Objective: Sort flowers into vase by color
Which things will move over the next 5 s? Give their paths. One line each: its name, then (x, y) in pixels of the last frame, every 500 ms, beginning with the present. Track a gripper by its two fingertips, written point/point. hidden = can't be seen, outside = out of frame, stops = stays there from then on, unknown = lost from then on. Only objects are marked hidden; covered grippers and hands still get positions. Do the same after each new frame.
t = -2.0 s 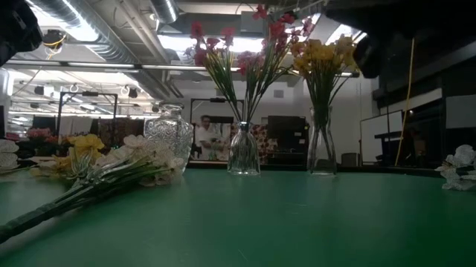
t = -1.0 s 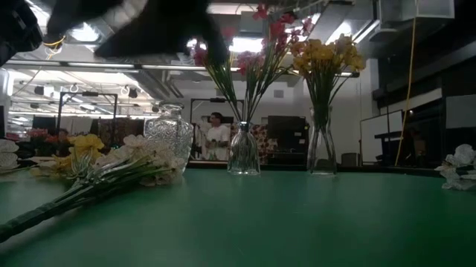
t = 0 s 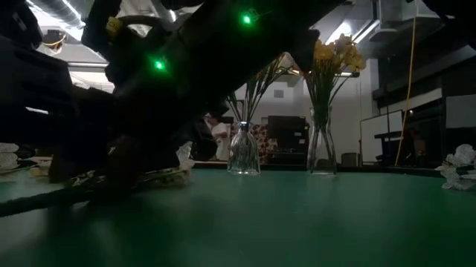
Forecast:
yellow flower bunch: (73, 169) (56, 159) (59, 100) (130, 9) hidden hidden hidden hidden hidden hidden hidden
white flower bunch with thick stem: (104, 182) (167, 191) (170, 184) stops
robot's right gripper: (64, 165)/(104, 168) (91, 183)/(93, 183) (97, 95)/(98, 95) outside outside outside outside outside outside outside outside

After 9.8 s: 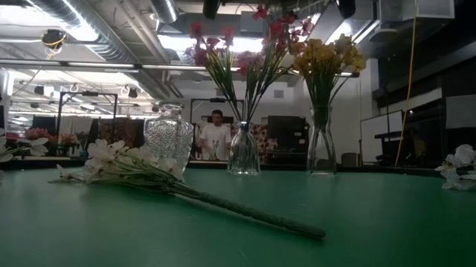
yellow flower bunch: hidden hidden (367, 21) (374, 30) (377, 16) (377, 20) (377, 24) (368, 33) (361, 43) (357, 52) (353, 62)
robot's right gripper: outside outside (361, 33)/(361, 33) (363, 63)/(363, 63) (372, 12)/(372, 12) (385, 14)/(385, 15) (363, 36)/(363, 36) (349, 47)/(350, 48) (340, 59)/(341, 59) (339, 69)/(340, 69) (338, 80)/(338, 81)

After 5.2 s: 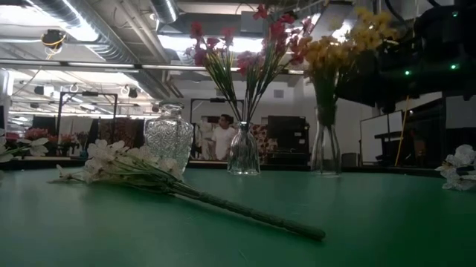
robot's right gripper: (333, 86)/(336, 89) (325, 78)/(329, 83) (324, 76)/(332, 84) (333, 78)/(340, 88) (337, 83)/(342, 93) (342, 74)/(345, 86) (347, 76)/(348, 90) (352, 91)/(355, 104) (362, 92)/(364, 106) (399, 16)/(382, 49) outside

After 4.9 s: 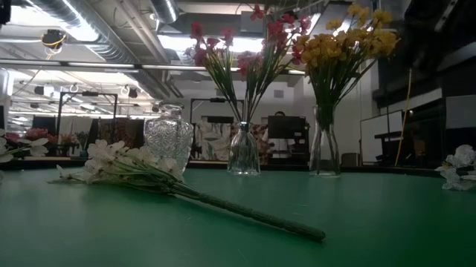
white flower bunch: (461, 168) (461, 168) (461, 168) (461, 168) (462, 168) (439, 152) (379, 112) (319, 72) (274, 59) (239, 26) (208, 7)
robot's right gripper: outside/(402, 16) outside outside outside outside outside outside (395, 66)/(395, 67) (273, 56)/(273, 56) (229, 4)/(230, 5) outside

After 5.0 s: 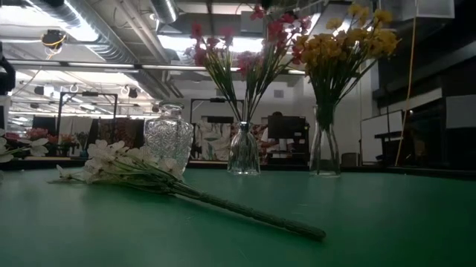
white flower bunch: (208, 7) (202, 10) (195, 13) (188, 16) (185, 24) (184, 41) (183, 50) (179, 65) stops
robot's right gripper: outside outside outside outside (183, 4)/(184, 4) (183, 27)/(184, 27) (179, 38)/(187, 45) (170, 40)/(185, 48) (173, 58)/(189, 64) (181, 77)/(196, 82) (199, 94)/(212, 96)

